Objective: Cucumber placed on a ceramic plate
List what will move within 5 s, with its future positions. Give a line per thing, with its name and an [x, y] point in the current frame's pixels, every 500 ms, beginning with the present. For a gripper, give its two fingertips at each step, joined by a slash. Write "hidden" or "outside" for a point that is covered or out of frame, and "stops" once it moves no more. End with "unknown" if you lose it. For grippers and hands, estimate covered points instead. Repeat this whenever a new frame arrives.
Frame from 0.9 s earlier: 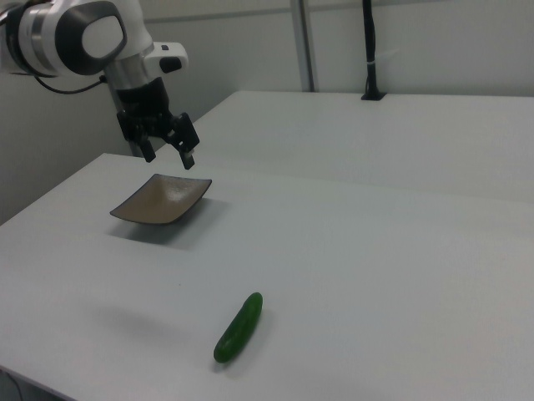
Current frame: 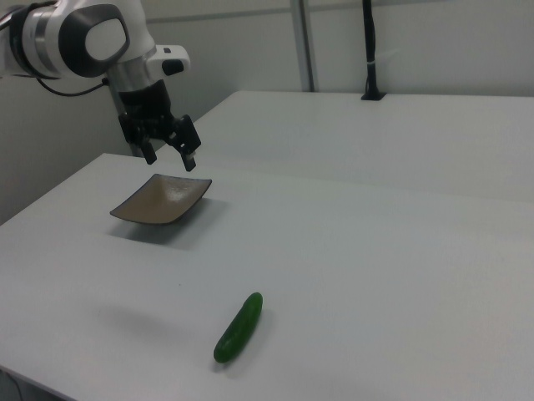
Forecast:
green cucumber: [239, 327] [239, 327] [239, 327] [239, 327] [239, 327] [239, 327] [238, 327] [237, 327] [235, 318] [227, 283] [210, 235]
gripper: [191, 169]/[155, 164] [201, 202]/[162, 198] [209, 244]/[169, 237] [220, 291]/[181, 284] [237, 307]/[199, 300] [252, 320]/[215, 312] [258, 329]/[222, 321] [252, 334]/[234, 331] [252, 332]/[235, 328] [254, 280]/[236, 278] [232, 205]/[214, 203]

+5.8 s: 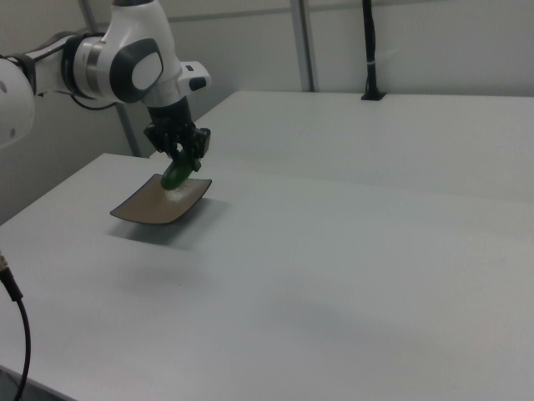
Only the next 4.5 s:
green cucumber: [183, 162] [168, 158] [165, 171] [165, 186] [167, 197] stops
gripper: [198, 171]/[181, 168] [180, 164]/[165, 162] [169, 179]/[156, 176] [173, 194]/[160, 191] [177, 194]/[156, 189] [178, 178]/[149, 173] [176, 159]/[144, 153] [162, 150]/[128, 142] [163, 179]/[130, 169] [180, 167]/[144, 161]

